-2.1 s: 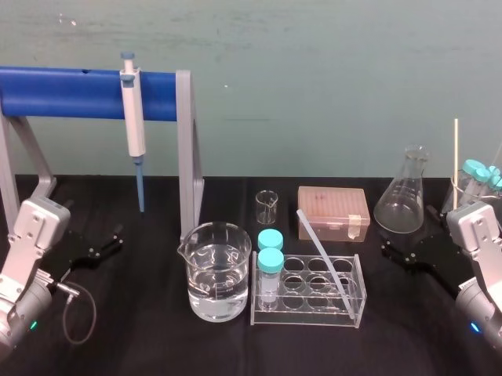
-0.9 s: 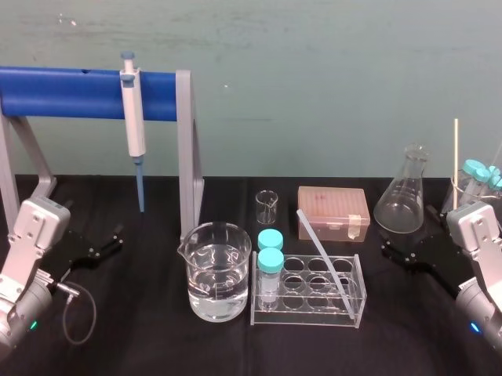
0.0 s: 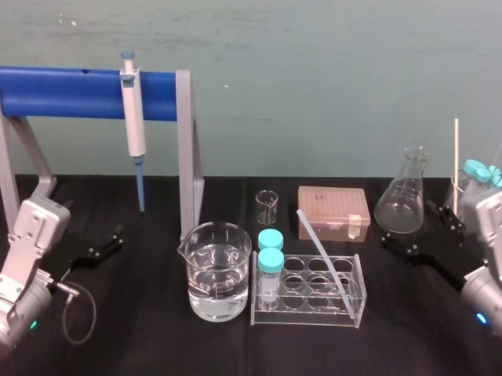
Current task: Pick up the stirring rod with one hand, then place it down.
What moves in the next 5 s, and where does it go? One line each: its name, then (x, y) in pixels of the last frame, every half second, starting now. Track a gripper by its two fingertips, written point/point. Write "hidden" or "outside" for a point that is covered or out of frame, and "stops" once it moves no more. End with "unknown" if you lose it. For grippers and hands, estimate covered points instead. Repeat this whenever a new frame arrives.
translucent white stirring rod: (328, 264) (328, 264) (328, 264) (328, 264) (328, 264) (328, 263) (332, 261) (337, 238) (351, 201) (373, 162) (391, 131)
robot's right gripper: (380, 227)/(422, 207) (356, 240)/(390, 218) (318, 270)/(345, 239) (298, 254)/(327, 225) (294, 252)/(324, 223) (300, 246)/(318, 228) (310, 241)/(314, 236) (316, 216)/(319, 213) (337, 191)/(341, 188) (380, 110)/(384, 108) (383, 107)/(387, 105)

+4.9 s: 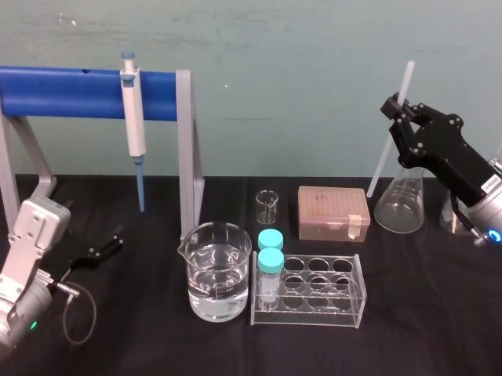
translucent white stirring rod: (392, 130) (387, 136) (387, 139) (387, 141) (387, 142) (386, 143) (385, 144) (384, 146) (372, 174) (361, 203) (349, 232)
robot's right gripper: (385, 105)/(389, 103) (379, 111)/(383, 109) (380, 115)/(383, 113) (380, 116)/(383, 114) (377, 117)/(381, 114) (377, 118)/(380, 116) (375, 120)/(378, 117) (375, 122)/(378, 120) (367, 153)/(369, 151) (354, 197)/(356, 194) (337, 213)/(339, 210)

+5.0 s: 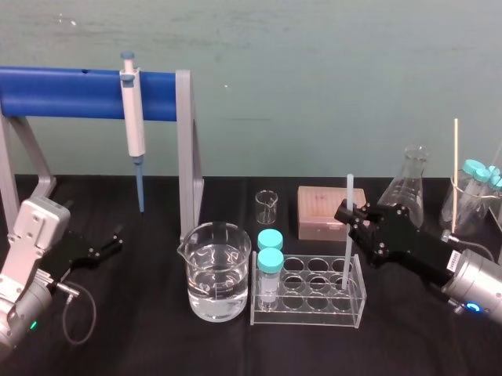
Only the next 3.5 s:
translucent white stirring rod: (349, 232) (345, 249) (343, 259) (341, 262) (330, 263) stops
robot's right gripper: (337, 213)/(339, 210) (332, 231)/(334, 228) (329, 243)/(331, 240) (328, 245)/(330, 242) (320, 250)/(332, 233) (325, 238)/(352, 209) (384, 226)/(425, 214) (385, 228)/(427, 217)

